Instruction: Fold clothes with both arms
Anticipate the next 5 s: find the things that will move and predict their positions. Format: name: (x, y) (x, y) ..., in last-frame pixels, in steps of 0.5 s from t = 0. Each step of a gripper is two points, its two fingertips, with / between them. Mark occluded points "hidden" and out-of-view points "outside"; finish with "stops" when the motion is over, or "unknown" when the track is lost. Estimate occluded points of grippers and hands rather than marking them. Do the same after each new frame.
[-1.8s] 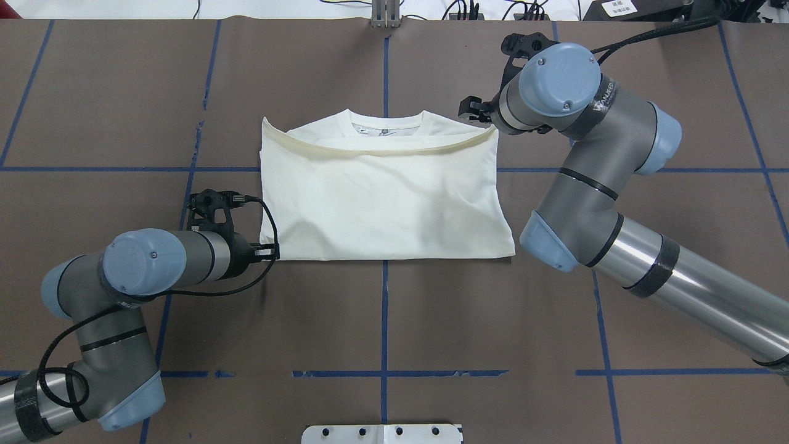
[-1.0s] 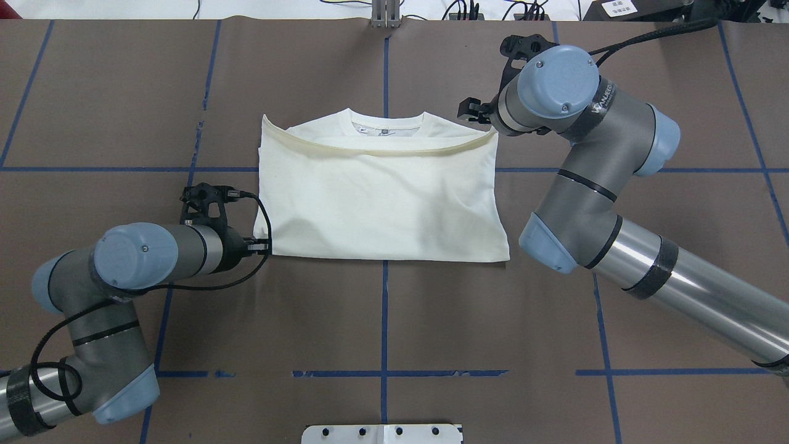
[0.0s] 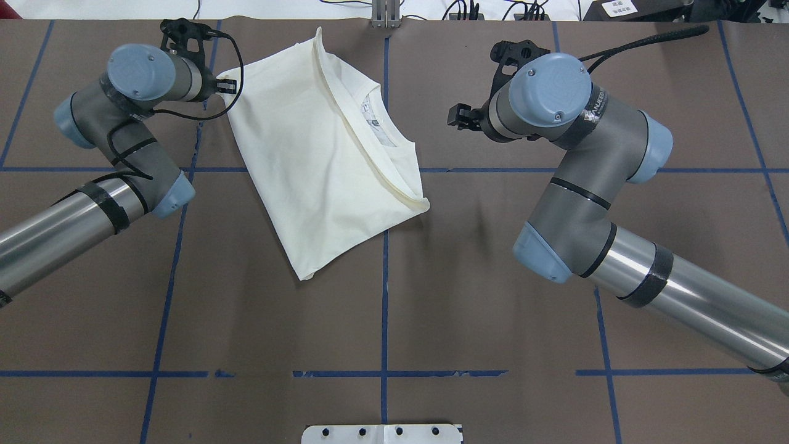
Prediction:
cream T-shirt: (320, 153) (320, 153) (320, 153) (320, 153) (320, 153) (327, 157) (338, 164) (352, 176) (368, 191) (375, 197) (375, 197)
robot's left gripper: (221, 88)/(222, 88) (214, 86)/(232, 89) (188, 92)/(226, 99) (187, 96)/(225, 102) (187, 97)/(225, 104) (187, 97)/(225, 104) (187, 97)/(225, 104) (188, 97)/(226, 104) (189, 96)/(228, 103) (190, 102)/(228, 110) (169, 134)/(212, 141)
robot's right gripper: (461, 125)/(506, 134) (427, 126)/(470, 138) (391, 136)/(422, 146) (399, 157)/(417, 160) (402, 161)/(419, 163) (406, 161)/(418, 163) (412, 162)/(412, 162) (438, 212)/(439, 212) (455, 243)/(457, 243) (442, 235)/(477, 235) (425, 234)/(472, 230)

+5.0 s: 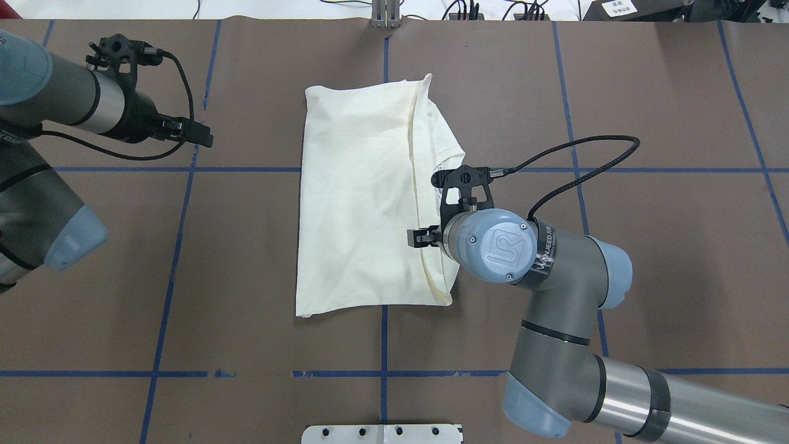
robot's left gripper: (169, 135)/(212, 141) (176, 156)/(221, 164) (176, 159)/(221, 167) (177, 159)/(222, 167) (178, 160)/(223, 168) (179, 161)/(224, 169) (179, 162)/(224, 170) (181, 162)/(225, 170) (212, 186)/(258, 185) (272, 241)/(312, 223) (284, 269)/(312, 251)
robot's right gripper: (424, 234)/(471, 230) (416, 254)/(454, 242) (421, 276)/(449, 260) (432, 285)/(453, 273) (432, 294)/(450, 283) (447, 290)/(447, 289) (470, 298)/(470, 298) (452, 304)/(484, 298) (432, 273)/(479, 272) (433, 249)/(479, 259) (439, 233)/(484, 245)

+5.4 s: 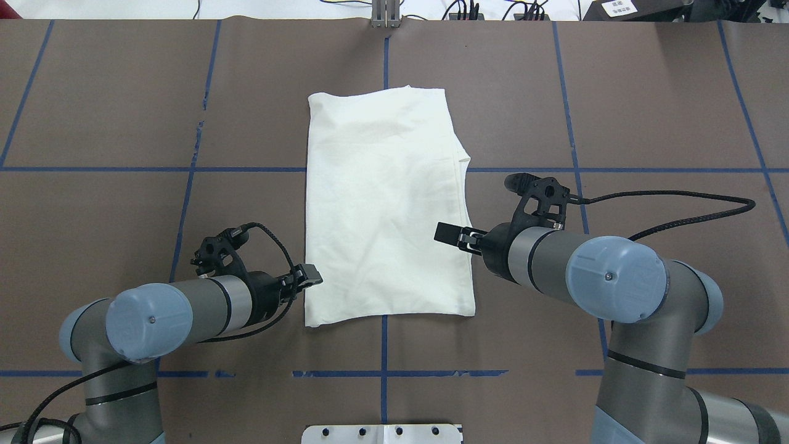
robot's left gripper: (296, 293)/(320, 278) (301, 314)/(325, 299) (303, 318)/(327, 303) (304, 318)/(329, 303) (308, 317)/(331, 303) (310, 316)/(331, 302) (319, 313)/(328, 308) (326, 311)/(327, 310) stops
robot's right gripper: (440, 232)/(485, 245) (440, 232)/(485, 245) (441, 232)/(486, 245) (442, 231)/(487, 244) (442, 231)/(487, 244) (441, 232)/(486, 244) (441, 232)/(486, 244) (446, 238)/(485, 258) (443, 275)/(473, 297) (439, 285)/(470, 308) (434, 284)/(464, 307)

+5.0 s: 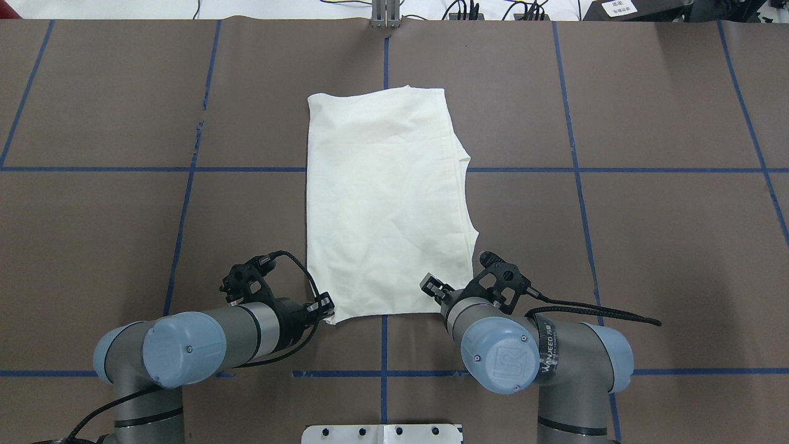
cream T-shirt: (387, 206) (387, 206) (387, 206) (387, 207) (383, 252) (386, 296) (387, 303) (387, 297) (388, 293) (390, 289) (391, 285)
robot's left gripper: (330, 310)/(331, 309) (330, 310)/(331, 309) (331, 310)/(331, 309) (332, 307)/(333, 306) (310, 318)/(312, 317) (278, 336)/(279, 335) (305, 321)/(306, 321) (305, 294)/(306, 294) (320, 267)/(322, 266) (319, 257)/(320, 256) (318, 253)/(320, 253)
robot's right gripper: (434, 284)/(464, 307) (435, 284)/(459, 303) (441, 291)/(445, 294) (438, 287)/(438, 288) (438, 316)/(439, 317) (470, 362)/(472, 363) (448, 338)/(449, 339) (441, 297)/(442, 298) (450, 268)/(451, 268) (449, 248)/(450, 249) (449, 241)/(450, 242)

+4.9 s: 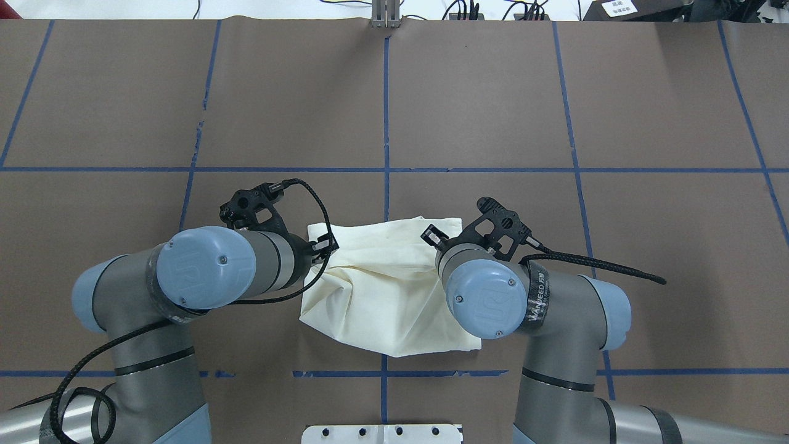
robot's left gripper: (318, 255)/(320, 255) (319, 247)/(321, 246) (320, 246)/(321, 245) (314, 248)/(329, 242) (295, 244)/(342, 230) (295, 244)/(342, 230) (295, 245)/(343, 231) (295, 247)/(343, 233) (301, 263)/(344, 252) (321, 275)/(357, 267) (336, 288)/(368, 284)
robot's right gripper: (449, 244)/(450, 245) (448, 236)/(449, 237) (448, 236)/(449, 237) (440, 231)/(454, 241) (410, 253)/(455, 271) (409, 280)/(456, 286) (423, 237)/(467, 243) (434, 169)/(476, 180) (434, 153)/(478, 166) stops

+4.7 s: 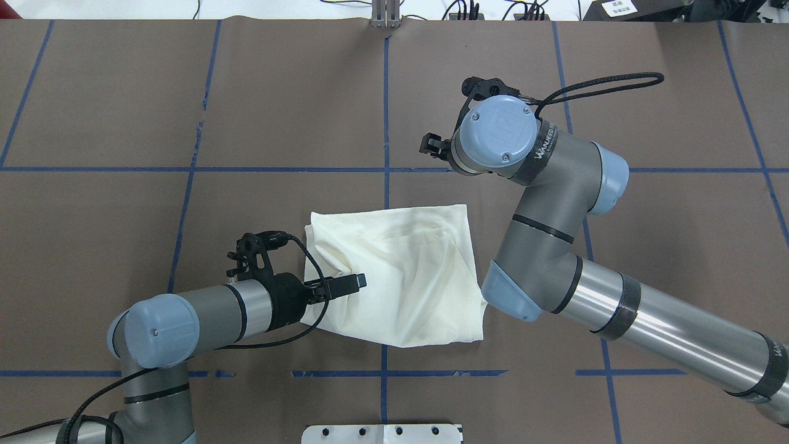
robot's left gripper: (329, 284)/(364, 278) (341, 282)/(364, 279) (332, 269)/(350, 266) (332, 268)/(333, 268) (314, 273)/(314, 273) (304, 276)/(305, 276) (299, 279)/(324, 274) (295, 291)/(329, 286) (308, 293)/(326, 290) (312, 295)/(326, 293) (314, 302)/(328, 300)

